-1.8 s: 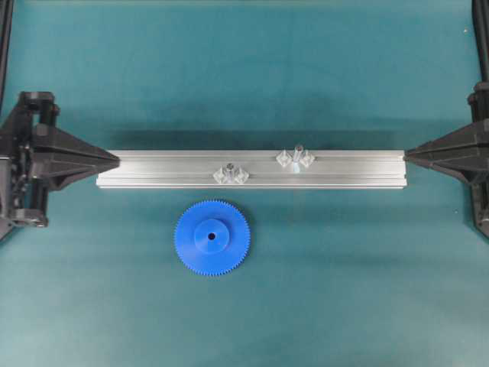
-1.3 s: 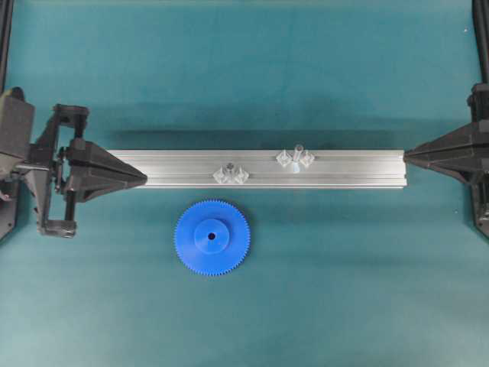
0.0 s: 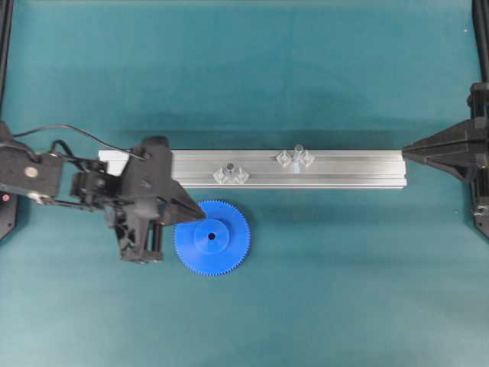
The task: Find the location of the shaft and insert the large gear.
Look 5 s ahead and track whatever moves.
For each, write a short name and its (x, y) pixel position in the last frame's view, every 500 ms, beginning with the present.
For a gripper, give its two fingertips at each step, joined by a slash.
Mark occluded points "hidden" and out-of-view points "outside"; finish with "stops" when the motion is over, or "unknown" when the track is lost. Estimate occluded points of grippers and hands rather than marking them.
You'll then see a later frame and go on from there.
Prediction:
left gripper: (205, 213)/(204, 218) (208, 217)/(207, 223) (211, 221)/(210, 227) (213, 223)/(212, 235) (213, 222)/(211, 241) (213, 222)/(211, 243) (214, 220)/(210, 250) (215, 217)/(210, 255) stops

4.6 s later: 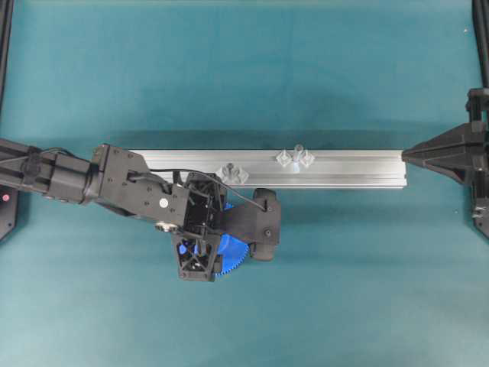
large blue gear: (212, 238) (212, 238) (212, 238) (219, 237) (231, 233) (244, 218) (256, 196) (273, 172) (292, 156) (296, 143) (305, 142)
left gripper: (214, 219)/(209, 255) (214, 220)/(209, 255) (214, 220)/(209, 255) (221, 220)/(216, 255) (234, 215)/(227, 251) (248, 201)/(241, 237) (259, 178)/(253, 215) (276, 153)/(270, 191) (295, 136)/(289, 175) (298, 124)/(293, 162) (307, 123)/(303, 161)

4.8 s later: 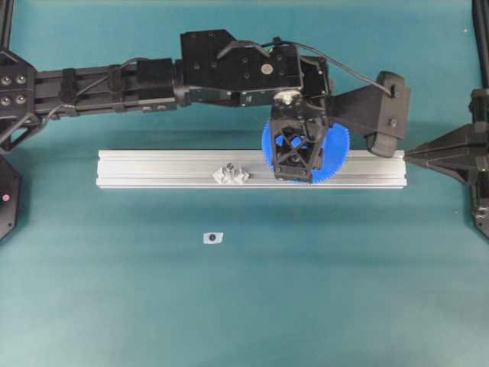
large blue gear: (306, 141) (304, 144) (303, 147) (302, 146) (300, 145) (300, 144) (300, 144) (300, 145) (299, 146) (297, 153) (296, 154)
left gripper: (308, 122)/(303, 160) (306, 125)/(302, 163) (306, 128)/(301, 165) (304, 128)/(300, 164) (303, 127)/(298, 163) (302, 126)/(297, 163) (302, 126)/(297, 163) (302, 127)/(297, 163) (302, 128)/(297, 164) (301, 131)/(297, 166) (301, 133)/(296, 168)

